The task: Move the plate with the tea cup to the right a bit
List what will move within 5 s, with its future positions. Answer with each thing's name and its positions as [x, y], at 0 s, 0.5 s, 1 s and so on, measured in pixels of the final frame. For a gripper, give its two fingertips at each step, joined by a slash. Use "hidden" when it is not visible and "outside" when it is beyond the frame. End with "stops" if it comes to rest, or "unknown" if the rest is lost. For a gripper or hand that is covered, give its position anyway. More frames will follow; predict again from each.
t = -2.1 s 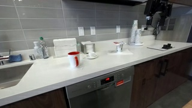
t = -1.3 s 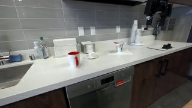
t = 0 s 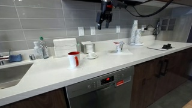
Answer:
gripper: [106, 28]/[100, 30] [97, 33]/[90, 35] [96, 33]/[89, 35] [94, 35]/[87, 37] [90, 42]/[84, 45] [88, 48]/[84, 51] [87, 51]/[83, 54] [88, 53]/[84, 56] [88, 54]/[85, 57] [88, 55]/[85, 58] [90, 54]/[88, 57]

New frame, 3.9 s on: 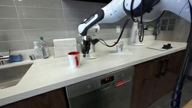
small white saucer: [92, 56] [93, 56] [94, 56] [96, 57] [97, 56] [99, 56] [102, 56] [105, 55] stops
small white tea cup: [92, 54] [93, 54] [94, 54] [95, 55] [97, 54] [99, 54] [102, 54] [106, 53] stops
gripper: [88, 54]/[85, 57] [88, 55]/[85, 58] [89, 55]/[87, 58] [92, 55]/[90, 57] [93, 55]/[91, 57] [95, 54]/[94, 57] [98, 54]/[99, 56] [102, 53]/[102, 56] [102, 53]/[102, 55] [99, 49]/[97, 52] [94, 46]/[89, 48]

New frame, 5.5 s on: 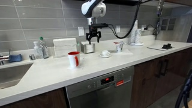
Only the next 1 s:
gripper: [98, 42]/[91, 44] [107, 39]/[99, 41] [111, 36]/[103, 37]

